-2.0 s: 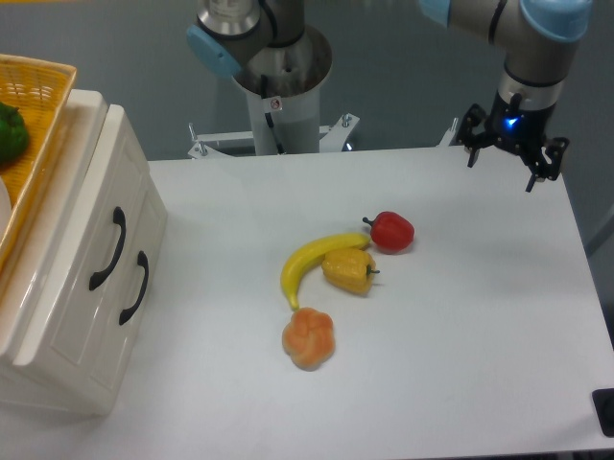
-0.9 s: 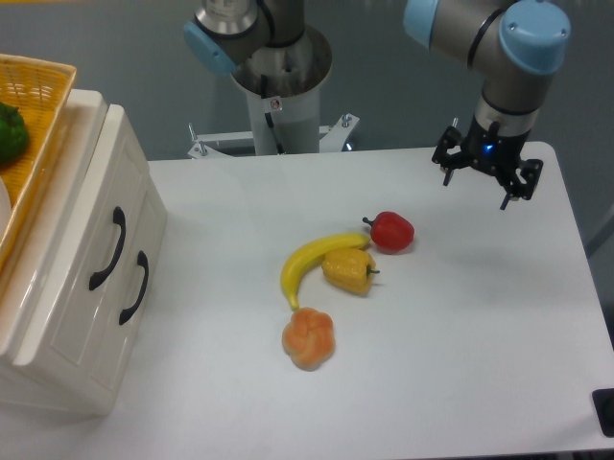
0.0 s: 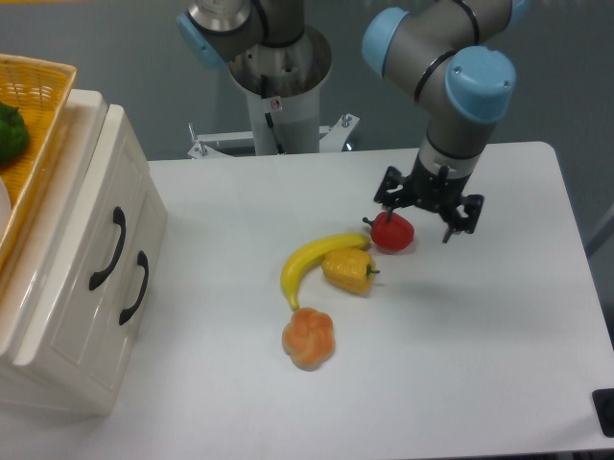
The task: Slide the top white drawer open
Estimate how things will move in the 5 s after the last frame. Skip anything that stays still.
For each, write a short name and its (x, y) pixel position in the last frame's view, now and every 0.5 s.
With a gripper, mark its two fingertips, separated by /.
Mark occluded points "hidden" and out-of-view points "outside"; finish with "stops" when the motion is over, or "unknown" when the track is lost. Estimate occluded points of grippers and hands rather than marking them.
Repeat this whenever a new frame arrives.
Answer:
gripper: (441, 237)/(389, 219) (397, 251)/(344, 237) (347, 257)/(293, 246) (294, 262)/(239, 253) (260, 269)/(205, 261) (235, 269)/(178, 260) (215, 268)/(157, 256) (195, 264)/(136, 252) (182, 259)/(123, 247) (177, 256)/(118, 244) (175, 255)/(116, 242)

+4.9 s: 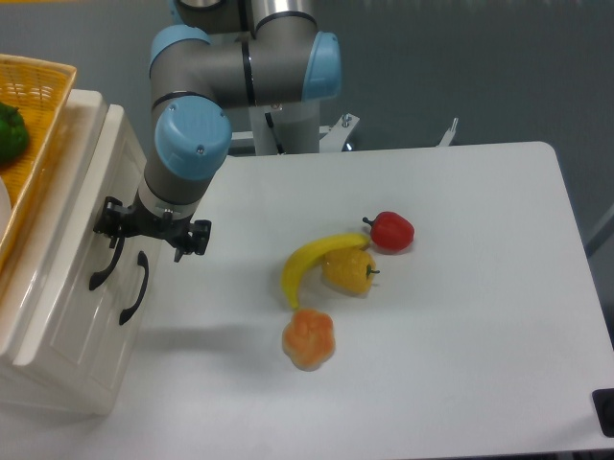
white drawer with black handle: (59, 243) (59, 243) (59, 243) (60, 243) (64, 244) (70, 246) (81, 248) (92, 250) (104, 252) (113, 253) (120, 254)
gripper: (175, 255)/(117, 242) (174, 255)/(116, 242) (175, 256)/(117, 244) (177, 256)/(119, 243) (182, 257)/(124, 245) (189, 258)/(131, 247) (205, 263)/(147, 254) (227, 266)/(170, 259) (246, 268)/(189, 264) (265, 270)/(208, 265) (282, 270)/(225, 265)

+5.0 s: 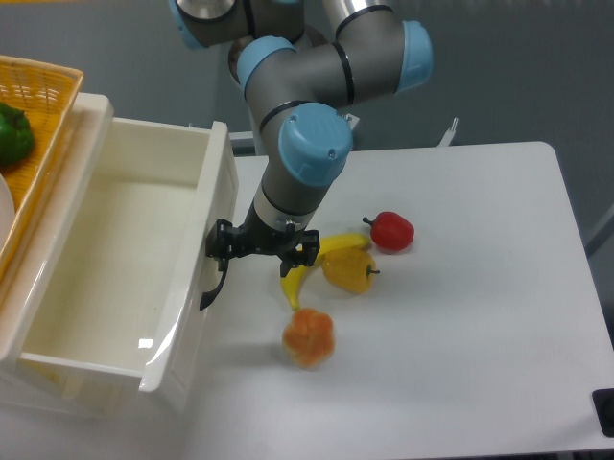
white drawer with black handle: (120, 254) (126, 255) (128, 256) (135, 257) stops
gripper: (282, 270)/(225, 265) (293, 272)/(236, 268) (297, 273)/(240, 269) (303, 275)/(247, 271) (307, 275)/(250, 271) (299, 277)/(243, 273) (298, 277)/(242, 272) (296, 274)/(240, 269) (295, 275)/(240, 267) (314, 275)/(258, 263) (334, 273)/(278, 259)

